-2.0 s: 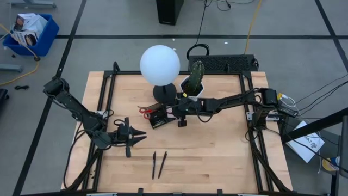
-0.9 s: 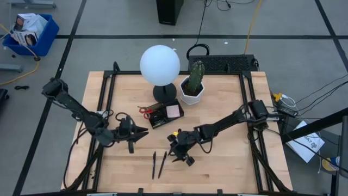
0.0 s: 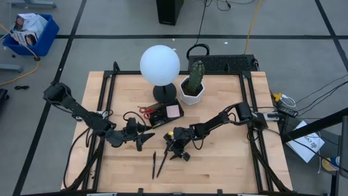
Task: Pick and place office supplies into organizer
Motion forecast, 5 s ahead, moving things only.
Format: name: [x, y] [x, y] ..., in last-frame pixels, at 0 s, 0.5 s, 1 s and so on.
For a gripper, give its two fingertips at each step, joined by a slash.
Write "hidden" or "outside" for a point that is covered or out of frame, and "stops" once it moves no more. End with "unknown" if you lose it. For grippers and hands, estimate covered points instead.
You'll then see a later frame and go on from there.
black pen: [162, 164] [162, 164] [160, 164] [161, 159] [165, 154] [167, 155] [167, 156] [168, 156] [167, 156] [168, 152] [170, 148]
robot's left gripper: [153, 128]/[155, 133] [153, 128]/[155, 133] [153, 127]/[155, 132] [153, 128]/[155, 133] [154, 133]/[155, 138] [155, 142]/[157, 146] [163, 153]/[164, 158] [163, 156]/[165, 160] [163, 157]/[164, 160] [165, 155]/[165, 156] [166, 151]/[166, 152]
robot's right gripper: [169, 160]/[164, 154] [166, 159]/[163, 155] [166, 159]/[165, 158] [166, 156]/[165, 155] [171, 152]/[171, 151] [173, 154]/[172, 153] [173, 153]/[173, 152] [174, 154]/[174, 153] [174, 154]/[173, 153] [174, 152]/[173, 149] [180, 151]/[179, 144]

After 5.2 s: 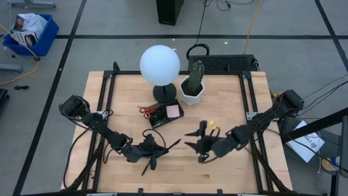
black pen: [171, 147] [172, 144] [174, 141] [174, 142] [174, 142] [175, 141] [177, 140] [175, 127] [167, 118] [159, 112] [158, 114]
robot's left gripper: [168, 150]/[168, 151] [170, 146]/[170, 147] [173, 143]/[173, 144] [173, 144]/[173, 145] [173, 143]/[173, 144] [174, 143]/[174, 144] [171, 143]/[172, 154] [157, 139]/[159, 153] [154, 137]/[156, 151] [153, 139]/[155, 154] [153, 140]/[154, 155]
robot's right gripper: [185, 143]/[185, 136] [196, 137]/[195, 130] [188, 139]/[187, 132] [182, 137]/[180, 130] [182, 136]/[181, 131] [181, 136]/[181, 134] [181, 137]/[180, 135] [179, 130]/[179, 129] [170, 110]/[170, 109] [157, 107]/[158, 105] [155, 109]/[156, 104]

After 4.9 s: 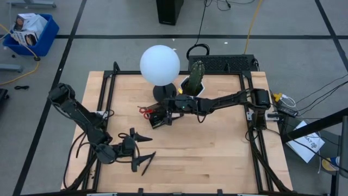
robot's left gripper: [153, 140]/[154, 155] [154, 143]/[154, 158] [158, 154]/[158, 165] [156, 156]/[158, 163] [156, 165]/[159, 171] [147, 167]/[151, 172] [150, 167]/[153, 170] [150, 166]/[151, 168] [141, 159]/[143, 160] [140, 160]/[143, 162] [145, 159]/[146, 160]
robot's right gripper: [155, 108]/[156, 104] [157, 129]/[157, 124] [170, 157]/[168, 153] [183, 160]/[182, 157] [190, 152]/[189, 149] stops

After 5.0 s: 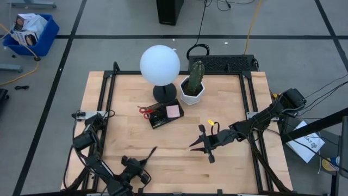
black pen: [148, 157] [154, 154] [159, 151] [167, 150] [178, 147] [183, 147] [185, 147] [185, 147] [184, 144] [179, 132] [173, 115]
robot's left gripper: [145, 159]/[146, 160] [148, 157]/[148, 158] [154, 153]/[155, 154] [162, 152]/[163, 153] [173, 149]/[174, 150] [178, 150]/[178, 151] [180, 148]/[181, 149] [181, 149]/[182, 150] [172, 144]/[177, 152] [155, 142]/[160, 148] [150, 142]/[153, 146]
robot's right gripper: [190, 150]/[189, 147] [190, 150]/[189, 147] [191, 149]/[190, 146] [195, 142]/[194, 138] [194, 146]/[191, 138] [191, 147]/[189, 139] [190, 146]/[188, 140] [189, 144]/[189, 142] [189, 141]/[188, 140] [181, 137]/[181, 136] [172, 116]/[172, 114]

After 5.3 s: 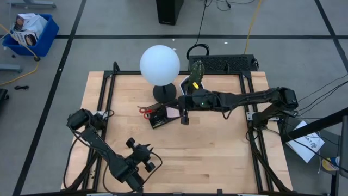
black pen: [169, 106] [163, 109] [158, 111] [157, 113] stops
robot's left gripper: [150, 143]/[152, 146] [151, 143]/[153, 146] [151, 143]/[153, 146] [152, 142]/[155, 144] [153, 141]/[155, 144] [175, 151]/[177, 155] [187, 146]/[187, 150] [175, 134]/[175, 138] [157, 128]/[157, 131] [148, 123]/[148, 126] [146, 119]/[146, 122]
robot's right gripper: [170, 106]/[170, 104] [166, 109]/[166, 107] [158, 107]/[158, 105] [157, 110]/[157, 104] [175, 128]/[174, 121] [203, 151]/[200, 145] [206, 151]/[204, 145] [210, 134]/[210, 127] [218, 124]/[218, 118] [221, 125]/[220, 118] [226, 122]/[225, 116]

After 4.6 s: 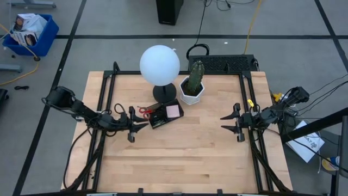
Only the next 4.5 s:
robot's left gripper: [148, 121]/[148, 124] [144, 118]/[144, 122] [138, 119]/[138, 122] stops

